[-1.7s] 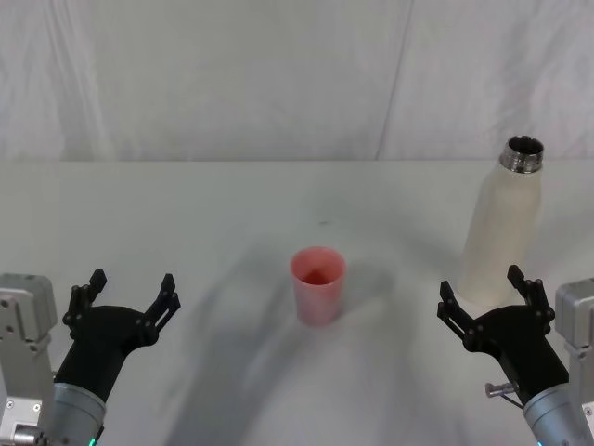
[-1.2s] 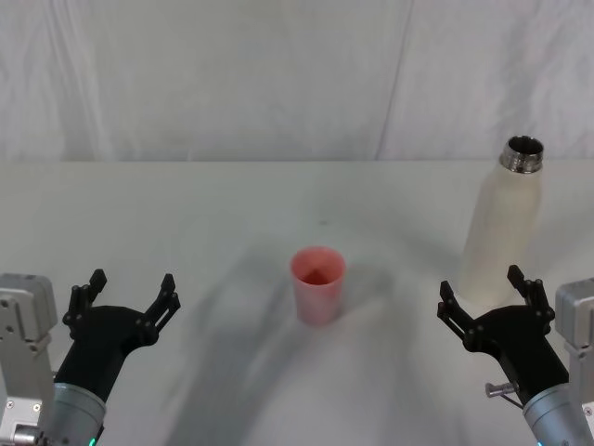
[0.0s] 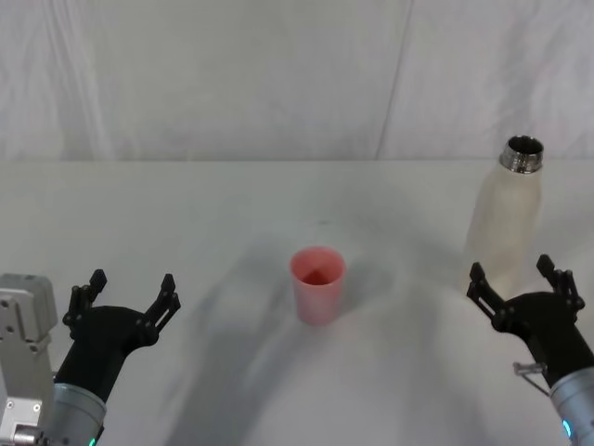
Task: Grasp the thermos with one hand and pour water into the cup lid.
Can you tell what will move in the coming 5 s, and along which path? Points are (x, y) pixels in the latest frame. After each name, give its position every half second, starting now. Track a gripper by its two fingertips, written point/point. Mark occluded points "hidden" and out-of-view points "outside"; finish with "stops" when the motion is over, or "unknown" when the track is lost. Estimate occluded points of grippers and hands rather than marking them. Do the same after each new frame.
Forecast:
cream thermos bottle: (502, 226) (502, 226) (502, 226) (502, 226) (503, 226) (504, 225) (507, 224) (508, 213) (500, 196) (487, 181) (446, 204)
robot's right gripper: (477, 264)/(539, 259) (483, 235)/(544, 231) (482, 223)/(541, 217) (479, 218)/(537, 212) (476, 213)/(533, 207) (474, 212)/(531, 206) (475, 212)/(529, 207) (483, 204)/(539, 196) (467, 192)/(524, 172) (451, 185)/(508, 150) (405, 211)/(450, 164)

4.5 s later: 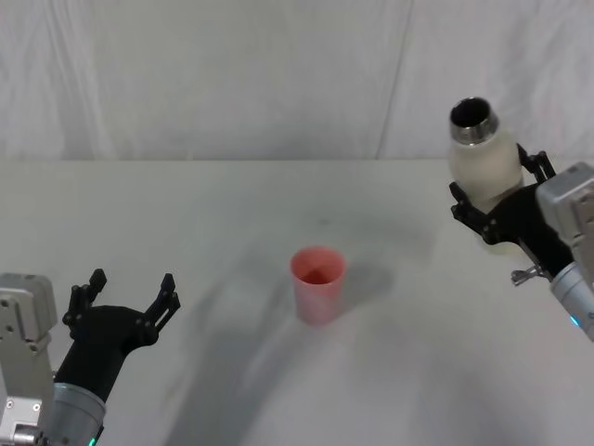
cream thermos bottle: (490, 179) (448, 202) (421, 225) (415, 229) (410, 225) (412, 225) (415, 224) (418, 224) (417, 221) (413, 223) (417, 220)
robot's right gripper: (452, 184)/(509, 150) (406, 209)/(452, 163) (386, 246)/(418, 196) (382, 251)/(411, 200) (377, 247)/(404, 196) (381, 247)/(403, 197) (384, 246)/(402, 196) (388, 249)/(402, 199) (386, 248)/(398, 198) (386, 249)/(395, 199) (390, 246)/(400, 196)

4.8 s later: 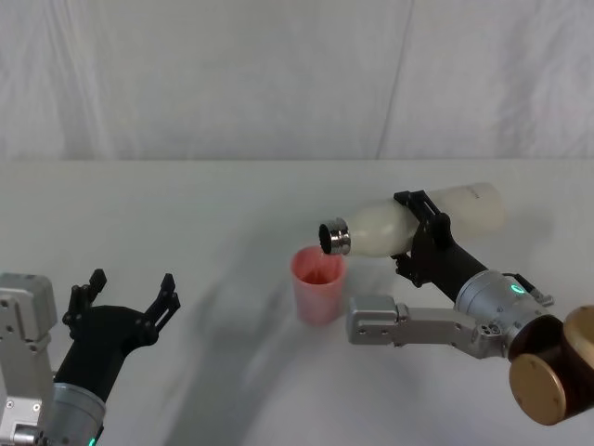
cream thermos bottle: (416, 221) (420, 216) (422, 216) (421, 215) (420, 213) (420, 213) (420, 211) (419, 206) (428, 195) (450, 194) (477, 199)
robot's right gripper: (388, 247)/(398, 197) (392, 242)/(402, 192) (394, 242)/(403, 192) (393, 241)/(402, 191) (392, 241)/(400, 191) (393, 240)/(400, 191) (391, 238)/(402, 188) (385, 230)/(405, 178) (389, 209)/(427, 160) (413, 193)/(465, 154) (447, 196)/(504, 171)

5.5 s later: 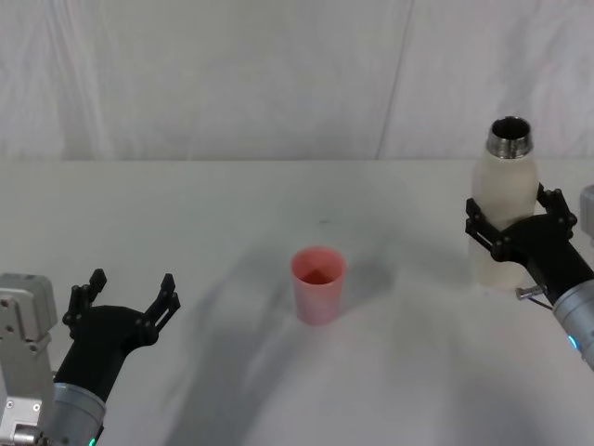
cream thermos bottle: (503, 204) (510, 213) (515, 220) (515, 220) stops
robot's right gripper: (470, 201)/(528, 184) (483, 206)/(538, 197) (488, 208)/(542, 201) (488, 208)/(542, 201) (488, 209)/(542, 202) (488, 209)/(542, 202) (486, 210)/(543, 202) (486, 210)/(543, 202) (486, 210)/(543, 203) (489, 214)/(546, 206) (489, 222)/(546, 214)

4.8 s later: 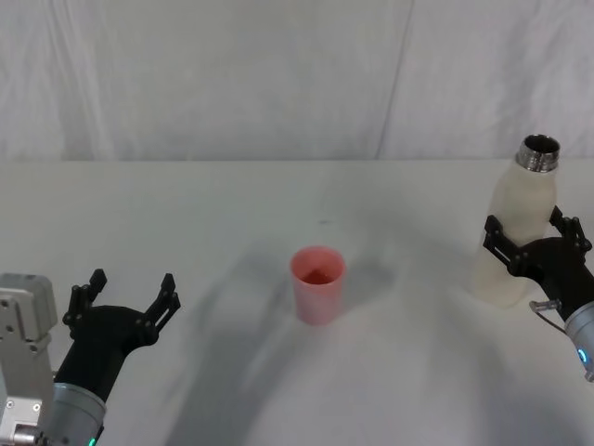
robot's right gripper: (490, 219)/(547, 211) (488, 230)/(545, 221) (496, 243)/(554, 233) (492, 270)/(550, 258) (474, 297)/(529, 280) (453, 304)/(508, 284) (429, 304)/(483, 284) (422, 304)/(475, 284) stops

